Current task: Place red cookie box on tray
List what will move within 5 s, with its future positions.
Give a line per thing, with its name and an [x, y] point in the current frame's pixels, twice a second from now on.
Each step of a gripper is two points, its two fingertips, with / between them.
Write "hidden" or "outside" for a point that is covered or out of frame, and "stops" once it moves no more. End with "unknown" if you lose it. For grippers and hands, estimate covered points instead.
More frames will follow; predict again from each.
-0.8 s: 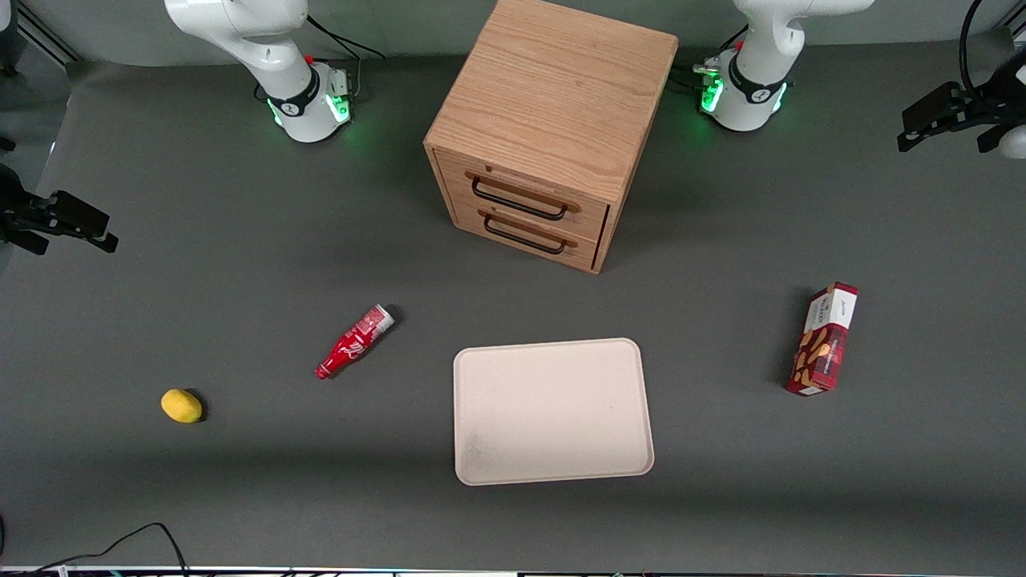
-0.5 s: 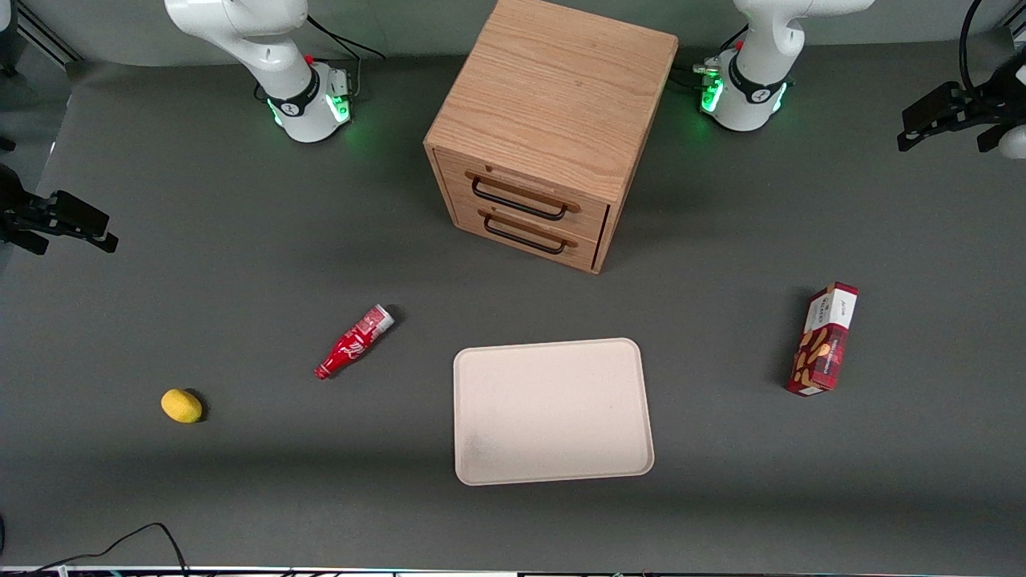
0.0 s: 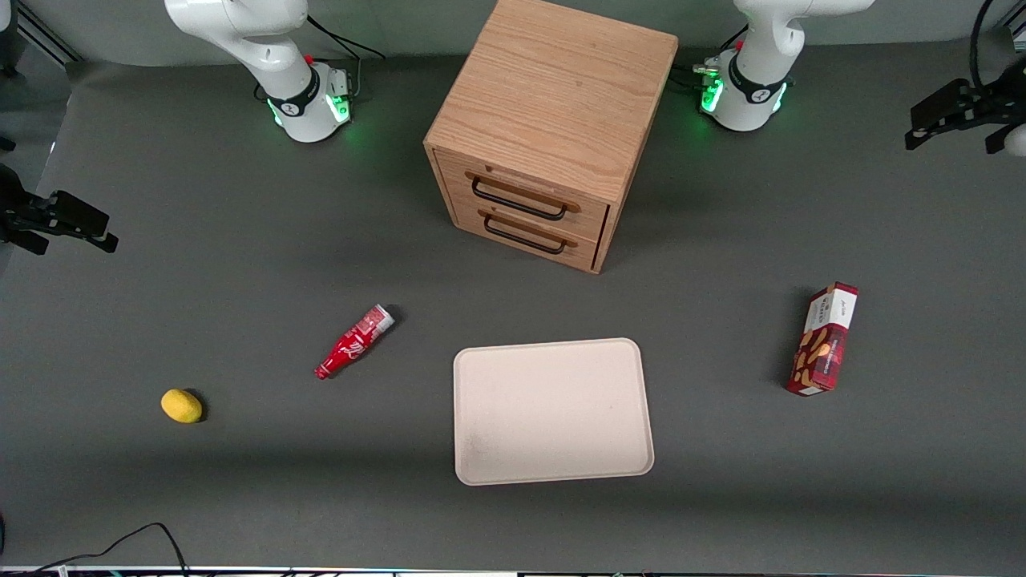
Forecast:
red cookie box: [822, 338] [822, 338] [822, 338] [822, 338] [821, 338] [819, 338] [854, 326] [848, 291] [749, 293] [669, 368] [644, 393]
right gripper: [906, 139]/[914, 146] [923, 211]/[940, 213] [848, 279]/[874, 286] [822, 305]/[852, 315] [805, 326]/[833, 337] [811, 327]/[832, 335] [847, 312]/[868, 319] [840, 277]/[862, 282] [741, 280]/[765, 282] [656, 359]/[682, 358] [630, 383]/[656, 382]

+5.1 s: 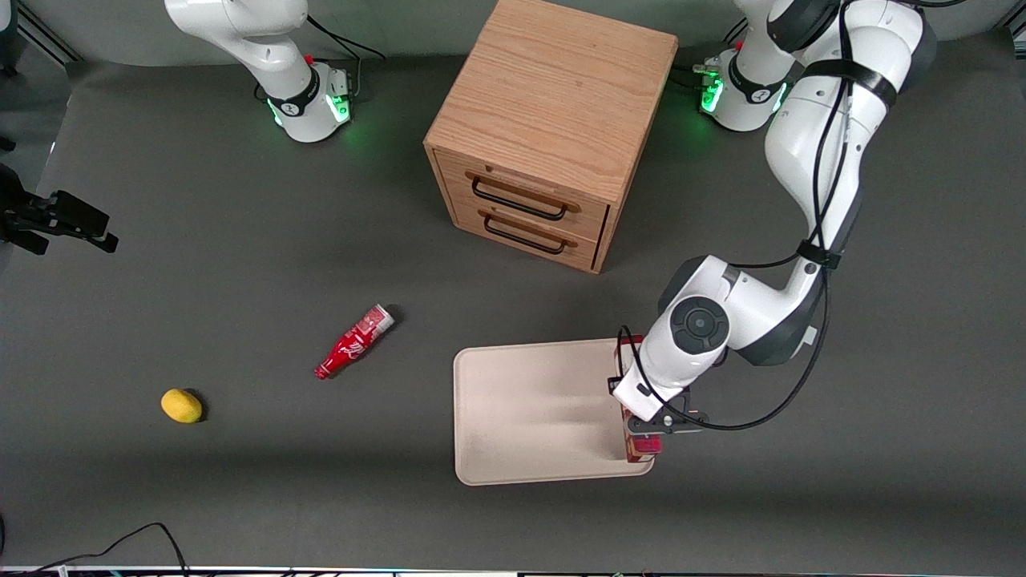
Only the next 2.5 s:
right gripper: [624, 389]/[649, 388] [616, 388]/[643, 386] [615, 378]/[657, 375] [666, 329]/[706, 327] [772, 246]/[797, 247] [877, 162]/[888, 168]

